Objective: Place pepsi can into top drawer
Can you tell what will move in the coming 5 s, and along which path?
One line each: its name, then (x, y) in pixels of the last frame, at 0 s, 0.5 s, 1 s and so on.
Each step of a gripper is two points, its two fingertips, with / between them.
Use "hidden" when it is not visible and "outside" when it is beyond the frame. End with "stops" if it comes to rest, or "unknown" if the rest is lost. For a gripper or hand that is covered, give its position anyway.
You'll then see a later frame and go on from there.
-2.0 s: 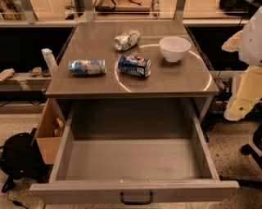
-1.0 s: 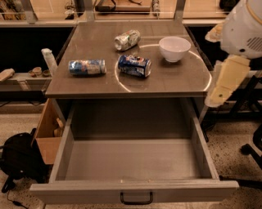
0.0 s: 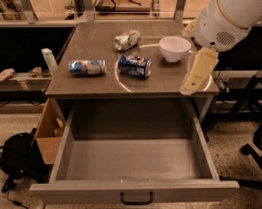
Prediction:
robot gripper with yellow fingers: (186, 92)/(183, 33) (174, 87)/(171, 32) (173, 86)/(170, 32) (164, 79)/(159, 28) (155, 73)/(149, 25) (149, 70)/(143, 27) (147, 75)/(143, 33) (145, 78)/(140, 39) (138, 79)/(132, 41) (137, 80)/(132, 42) (136, 80)/(132, 47)

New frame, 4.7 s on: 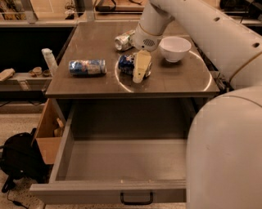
blue pepsi can: (135, 66) (134, 66) (134, 67) (135, 68) (135, 69) (136, 69) (139, 67) (144, 65) (153, 67) (163, 77) (164, 88)
robot gripper with yellow fingers: (137, 81)/(131, 42) (136, 79)/(132, 49) (134, 78)/(132, 55) (134, 76)/(132, 56) (135, 75)/(133, 58) (136, 74)/(133, 59) (138, 73)/(134, 57) (145, 71)/(138, 53) (155, 73)/(146, 54) (165, 85)/(154, 64) (166, 97)/(156, 75)

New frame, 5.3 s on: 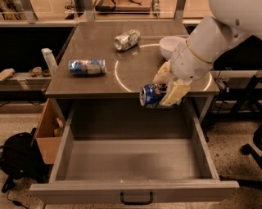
blue pepsi can: (162, 96) (160, 102) (161, 108) (164, 114) (166, 120) (161, 123) (157, 125) (156, 127) (156, 130) (156, 132) (155, 135)
robot gripper with yellow fingers: (164, 104)/(155, 82) (161, 111)/(153, 89) (161, 117)/(155, 95) (163, 123)/(159, 100) (164, 130)/(163, 106) (158, 132)/(158, 109) (154, 133)/(155, 112) (152, 135)/(154, 115) (152, 138)/(154, 118) (151, 139)/(154, 120) (151, 141)/(153, 123)

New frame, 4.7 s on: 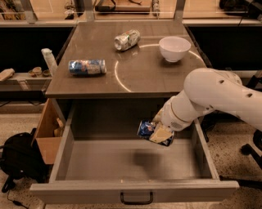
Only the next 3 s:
blue pepsi can: (156, 133) (155, 136) (155, 139) (156, 143) (156, 146) stops
robot gripper with yellow fingers: (151, 140)/(154, 121) (151, 142)/(153, 124) (151, 145)/(154, 127) (152, 148)/(154, 131) (152, 152)/(155, 135) (153, 157)/(158, 129) (154, 162)/(161, 122)

